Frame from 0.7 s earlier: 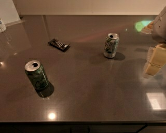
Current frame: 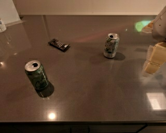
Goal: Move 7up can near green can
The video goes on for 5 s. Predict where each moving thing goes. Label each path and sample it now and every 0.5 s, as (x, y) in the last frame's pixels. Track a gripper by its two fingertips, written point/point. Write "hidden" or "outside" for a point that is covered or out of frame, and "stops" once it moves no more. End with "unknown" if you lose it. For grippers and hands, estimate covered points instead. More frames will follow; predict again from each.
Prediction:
7up can: (111, 46) (111, 46) (111, 46) (111, 46) (111, 46) (111, 46) (111, 46) (111, 44) (106, 43) (96, 44) (84, 48)
robot gripper: (145, 75)/(143, 31) (139, 65)/(141, 26) (132, 56)/(139, 22) (124, 52)/(132, 22) (116, 51)/(125, 25) (112, 51)/(121, 27) (108, 50)/(115, 31) (108, 46)/(112, 33) (102, 44)/(106, 33) (94, 45)/(97, 33) (82, 50)/(85, 37)

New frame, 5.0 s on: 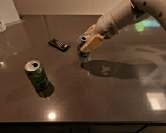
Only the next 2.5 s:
7up can: (84, 48) (77, 54) (70, 59) (65, 61) (62, 63) (62, 65)
robot gripper: (82, 50)/(85, 37) (75, 56)/(77, 42) (68, 62)/(68, 48) (62, 63)/(63, 49) (60, 66)/(60, 51) (59, 68)/(59, 53)

